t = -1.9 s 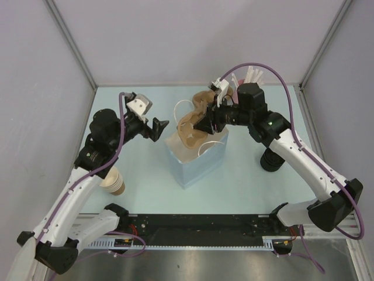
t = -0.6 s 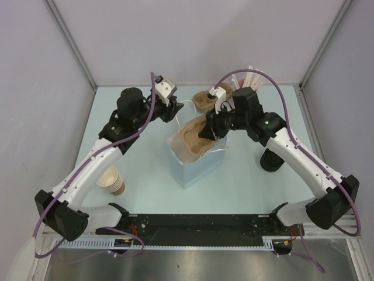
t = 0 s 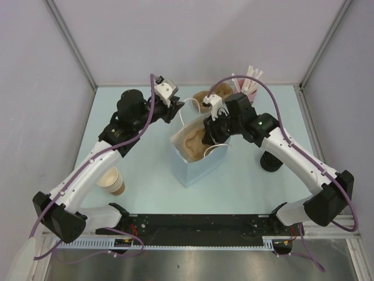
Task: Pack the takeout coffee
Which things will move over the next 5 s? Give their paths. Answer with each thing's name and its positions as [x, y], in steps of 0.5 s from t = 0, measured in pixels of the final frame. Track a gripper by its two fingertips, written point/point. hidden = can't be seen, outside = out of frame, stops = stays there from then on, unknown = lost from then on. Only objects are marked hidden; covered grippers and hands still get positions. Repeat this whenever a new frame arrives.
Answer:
brown pulp cup carrier: [203, 140] [204, 150] [206, 153] [205, 152] [205, 151] [205, 152] [205, 153] [204, 155] hidden hidden hidden
robot's left gripper: [181, 99]/[185, 103] [184, 103]/[186, 105] [184, 105]/[184, 105] [179, 101]/[179, 101] [177, 100]/[177, 100] [174, 99]/[174, 99] stops
robot's right gripper: [203, 141]/[207, 137] [204, 152]/[209, 146] [206, 156]/[210, 150] [205, 156]/[209, 150] [204, 157]/[208, 151] [203, 158]/[207, 153] [205, 162]/[208, 156] [204, 165]/[209, 156] [202, 165]/[209, 152] [198, 151]/[206, 133] [201, 141]/[210, 123]

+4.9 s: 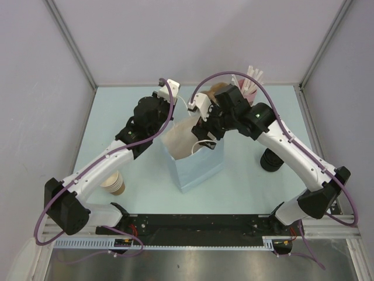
light blue paper bag: [193, 154] [211, 151] [212, 141] [213, 132] [213, 132] [213, 132] [211, 133] [198, 131] [183, 135] [179, 133] [187, 143]
brown pulp cup carrier: hidden hidden hidden [217, 144] [218, 144] [218, 144] [215, 144] [202, 142] [184, 141] [176, 136] [180, 137]
robot's left gripper: [173, 98]/[173, 98] [174, 98]/[174, 98] [176, 98]/[176, 98] [177, 99]/[177, 99] [177, 99]/[178, 99] [177, 99]/[178, 99] [177, 98]/[177, 99] [166, 88]/[166, 88] [160, 89]/[160, 89] [158, 84]/[158, 84] [168, 96]/[168, 96]
robot's right gripper: [200, 142]/[208, 124] [219, 123]/[232, 102] [217, 127]/[231, 108] [221, 113]/[238, 95] [240, 107]/[257, 87] [235, 109]/[245, 92] [235, 100]/[235, 100] [230, 104]/[230, 104] [209, 138]/[209, 138] [208, 142]/[208, 142] [214, 179]/[214, 179]

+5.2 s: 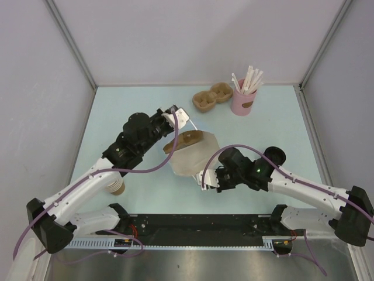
light blue paper bag: [191, 150] [192, 150] [186, 134] [181, 126] [178, 135] [179, 132] [181, 133] [176, 132] [172, 130] [163, 125] [144, 120]
brown pulp cup carrier: [183, 139] [183, 140] [180, 132] [178, 132] [178, 145] [180, 141] [181, 142] [177, 142] [173, 140] [164, 135] [144, 131]
robot's left gripper: [175, 109]/[175, 109] [176, 112]/[176, 112] [165, 95]/[165, 95] [155, 89]/[155, 89] [153, 89]/[153, 89] [150, 82]/[150, 82] [154, 98]/[154, 98] [155, 90]/[155, 90] [153, 87]/[153, 87] [136, 81]/[136, 81] [114, 77]/[114, 77]
robot's right gripper: [215, 183]/[215, 183] [215, 181]/[215, 181] [210, 154]/[210, 154] [208, 123]/[208, 123] [210, 122]/[210, 122] [214, 117]/[214, 117] [212, 124]/[212, 124] [212, 126]/[215, 121] [216, 126]/[228, 109] [224, 128]/[239, 110] [223, 133]/[238, 115]

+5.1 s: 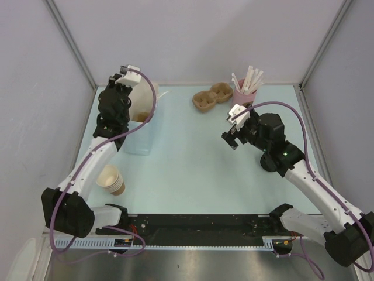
light blue paper bag: [141, 119] [128, 116] [115, 114] [115, 113] [116, 112] stops
brown pulp cup carrier: [141, 130] [130, 128] hidden hidden hidden hidden hidden hidden hidden hidden hidden
robot's left gripper: [112, 77]/[112, 77] [94, 76]/[94, 76] [81, 75]/[81, 75] [86, 73]/[86, 73] [88, 73]/[88, 74] [82, 75]/[92, 77] [62, 71]/[91, 74] [91, 118]/[115, 130] [95, 146]/[113, 158] [93, 151]/[110, 162] [97, 156]/[112, 167]

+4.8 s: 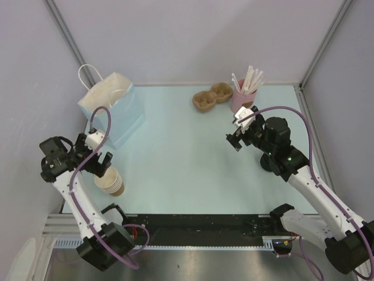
stack of paper cups: [111, 182] [111, 182] [111, 182] [111, 182] [110, 183] [105, 176] [99, 171] [93, 167] stops
single paper cup: [108, 179] [108, 179] [108, 179] [108, 179] [108, 180] [103, 173] [97, 168] [90, 164] stops
robot's left gripper: [94, 151]/[110, 163] [98, 160]/[112, 172] [98, 166]/[112, 177] [101, 170]/[110, 178] [103, 173]/[106, 175] [96, 168]/[99, 170] [87, 162]/[90, 164] [79, 160]/[83, 161] [73, 157]/[85, 160] [71, 153]/[82, 156] [72, 155]/[82, 157]

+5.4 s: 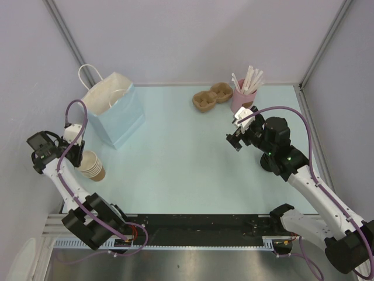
stack of paper cups: [92, 167] [92, 167] [93, 166] [92, 166] [86, 164] [83, 164] [82, 164] stops
single paper cup: [89, 163] [89, 163] [90, 162] [90, 162] [86, 161] [81, 160] [78, 155] [74, 150] [76, 145] [96, 139] [129, 132]
robot's left gripper: [74, 156]/[82, 158] [76, 157]/[81, 158] [78, 157]/[79, 157] [78, 157]/[78, 157] [76, 154]/[76, 154] [69, 155]/[69, 155] [66, 151]/[66, 151] [60, 146]/[60, 146] [58, 137]/[58, 137] [87, 130]/[87, 130] [126, 122]/[126, 122]
robot's right gripper: [227, 134]/[242, 116] [227, 134]/[242, 116] [227, 134]/[242, 116] [227, 134]/[242, 116] [227, 134]/[242, 116] [227, 134]/[242, 116] [227, 134]/[242, 116] [227, 134]/[242, 116] [227, 134]/[242, 116] [228, 133]/[244, 115] [251, 121]/[271, 108]

